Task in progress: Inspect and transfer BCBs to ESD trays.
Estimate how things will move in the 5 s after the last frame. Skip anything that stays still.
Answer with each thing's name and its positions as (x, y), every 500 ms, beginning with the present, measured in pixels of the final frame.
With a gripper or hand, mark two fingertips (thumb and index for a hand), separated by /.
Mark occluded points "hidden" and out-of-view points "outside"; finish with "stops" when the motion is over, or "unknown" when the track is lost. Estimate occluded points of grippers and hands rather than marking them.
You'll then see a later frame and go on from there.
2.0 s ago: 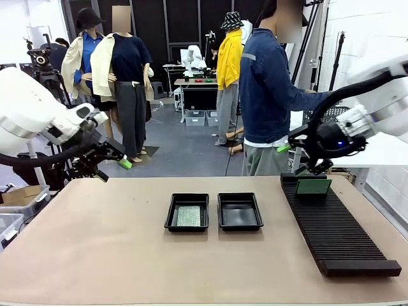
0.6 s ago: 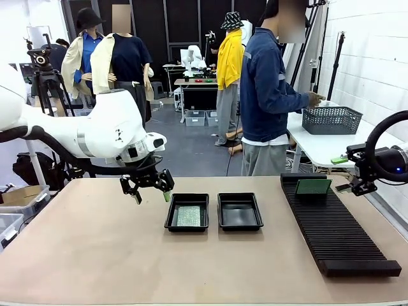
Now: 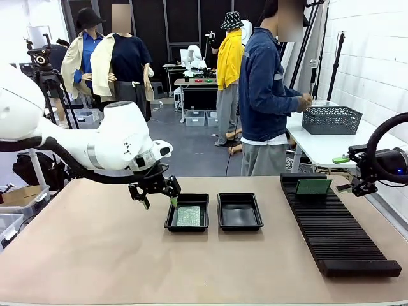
black plastic tray: (187, 212) (187, 212) (187, 212) (187, 212) (187, 213) (187, 213) (181, 213) (168, 212) (155, 211) (138, 211) (115, 212)
green circuit board: (189, 216) (189, 216) (189, 216) (189, 216) (188, 216) (188, 217) (183, 217) (170, 216) (157, 216) (141, 216) (120, 216)
hand on the right: (310, 96)/(312, 99) (280, 153)/(277, 157) (268, 158)/(263, 161) (267, 159)/(263, 162) (275, 157)/(271, 161) (294, 135)/(290, 140) (311, 107)/(310, 111) (322, 106)/(323, 109) (332, 105)/(335, 106) (337, 102)/(342, 104) (335, 99)/(338, 101)
robot's left gripper: (176, 205)/(150, 207) (182, 211)/(157, 214) (183, 211)/(160, 214) (178, 216)/(165, 218) (172, 218)/(170, 218) (171, 218)/(171, 218) (171, 218)/(171, 218) (164, 215)/(163, 215) (141, 213)/(140, 213) (122, 212)/(121, 212) (100, 212)/(100, 212)

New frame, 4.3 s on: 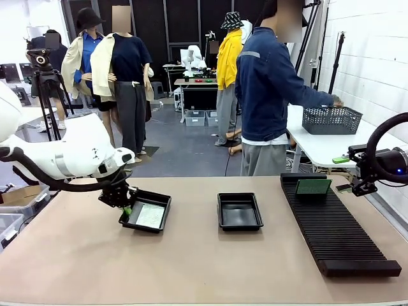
black plastic tray: (147, 211) (124, 212) (102, 212) (79, 213) (75, 212) (70, 212) (66, 211) stops
green circuit board: (150, 215) (128, 216) (107, 216) (85, 217) (81, 216) (76, 216) (71, 215) stops
hand on the right: (339, 104)/(343, 105) (336, 100)/(340, 102) (333, 96)/(336, 100) (330, 92)/(333, 97) (330, 92)/(333, 97) (331, 92)/(333, 96) (331, 92)/(333, 96) (331, 93)/(334, 97) (332, 95)/(336, 98) (336, 98)/(342, 101) (340, 100)/(347, 104)
robot's left gripper: (129, 213)/(128, 213) (110, 210)/(109, 210) (84, 215)/(84, 215) (62, 217)/(61, 217) (50, 215)/(49, 215) (46, 215)/(45, 215) (54, 201)/(42, 205) (53, 187)/(32, 195) stops

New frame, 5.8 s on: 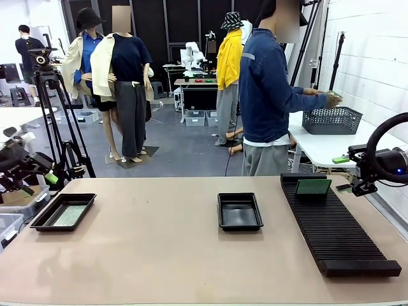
hand on the right: (337, 96)/(342, 99) (335, 94)/(340, 96) (333, 93)/(338, 95) (332, 93)/(335, 96) (330, 94)/(333, 97) (329, 92)/(332, 95) (328, 91)/(331, 94) (326, 92)/(330, 96) (330, 94)/(333, 96) (332, 92)/(337, 95) outside
robot's left gripper: (54, 182)/(33, 194) (37, 174)/(25, 193) (30, 163)/(29, 188) (20, 151)/(25, 177) stops
robot's right gripper: (337, 189)/(334, 163) (337, 189)/(334, 163) (337, 189)/(334, 163) (337, 189)/(334, 163) (337, 189)/(334, 163) (337, 189)/(334, 163) (335, 184)/(331, 159) (321, 169)/(314, 148) (321, 166)/(312, 157) (317, 161)/(313, 165) (321, 165)/(325, 176)

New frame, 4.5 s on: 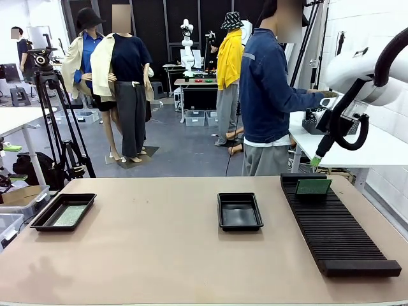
hand on the left: (318, 90)/(322, 92) (316, 90)/(320, 92) (314, 90)/(318, 92) (312, 90)/(316, 92) (317, 84)/(321, 86) outside outside (298, 84)/(302, 89) outside outside outside
hand on the right: (332, 92)/(337, 95) outside outside outside outside outside (320, 97)/(323, 100) outside (268, 159)/(264, 163) (264, 161)/(260, 165) (263, 162)/(259, 165)
robot's right gripper: (317, 161)/(313, 165) (321, 165)/(325, 176) (320, 167)/(329, 180) (316, 164)/(323, 178) (310, 164)/(318, 177) (309, 171)/(317, 183) (309, 177)/(316, 189) (310, 177)/(316, 189) (312, 181)/(315, 188) (313, 185)/(313, 185) (313, 185)/(313, 185)

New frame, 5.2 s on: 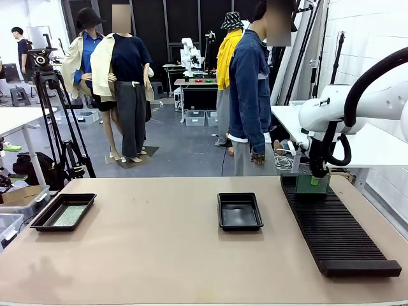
green circuit board: (313, 184) (314, 179) (314, 173) (313, 170) (301, 173) (286, 176) (272, 181) (255, 188) (239, 196) (235, 199) (235, 202)
hand on the right: (264, 161)/(259, 165) (268, 162)/(264, 165) (273, 162)/(268, 165) (276, 162)/(271, 165) (277, 162)/(272, 166) (278, 162)/(273, 166) outside outside outside outside outside
robot's right gripper: (314, 184)/(314, 184) (316, 173)/(316, 174) (316, 164)/(316, 164) (314, 170)/(313, 170) (302, 173)/(301, 173) (287, 173)/(287, 172) (273, 174)/(272, 173) (254, 187)/(253, 186) (238, 194)/(237, 194) (234, 196)/(233, 196) (234, 199)/(233, 199)

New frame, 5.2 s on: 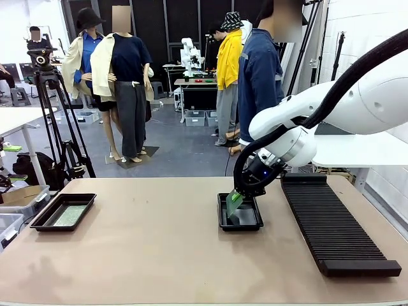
green circuit board: (235, 203) (235, 203) (235, 204) (235, 205) (236, 207) (238, 212) stops
robot's left gripper: (21, 151)/(26, 177) (21, 151)/(26, 177) (21, 151)/(26, 177) (21, 151)/(26, 177) (21, 151)/(26, 177) (21, 151)/(26, 177) (21, 151)/(26, 177) (21, 151)/(26, 177) (21, 151)/(26, 177) (22, 151)/(28, 177) (43, 140)/(47, 167)
robot's right gripper: (235, 200)/(234, 199) (235, 202)/(234, 201) (235, 202)/(234, 201) (235, 202)/(234, 201) (242, 202)/(233, 197) (260, 195)/(238, 186) (265, 196)/(240, 188) (265, 196)/(240, 188) (265, 196)/(240, 188) (265, 196)/(240, 187) (281, 188)/(258, 176)

